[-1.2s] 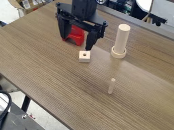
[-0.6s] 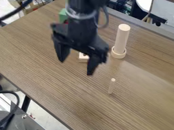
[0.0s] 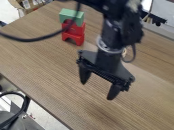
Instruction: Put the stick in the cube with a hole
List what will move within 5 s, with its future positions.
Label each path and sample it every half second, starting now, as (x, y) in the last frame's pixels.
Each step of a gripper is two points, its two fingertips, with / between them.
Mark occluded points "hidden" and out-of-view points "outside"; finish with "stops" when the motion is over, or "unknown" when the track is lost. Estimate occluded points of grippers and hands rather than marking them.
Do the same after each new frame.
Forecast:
thin wooden stick: hidden (112, 86) (110, 86) (102, 79) (92, 62) (90, 53) (88, 49) (87, 48) (86, 47) stops
black robot gripper: (83, 84)/(109, 100) (92, 84)/(115, 96) (96, 86)/(112, 93) (96, 83)/(105, 86) (88, 68)/(95, 70) (86, 59)/(93, 60) (85, 53)/(92, 55) (84, 52)/(90, 53) (82, 50)/(88, 51) stops

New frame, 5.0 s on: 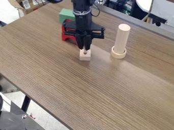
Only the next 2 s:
thin wooden stick: (85, 46) (82, 49) (79, 53) stops
wooden cube with hole: (85, 55) (82, 57) (80, 60) stops
black robot gripper: (81, 49)/(87, 50) (78, 52)/(84, 53) (73, 56)/(83, 58) (68, 52)/(87, 56) (66, 45)/(88, 50)

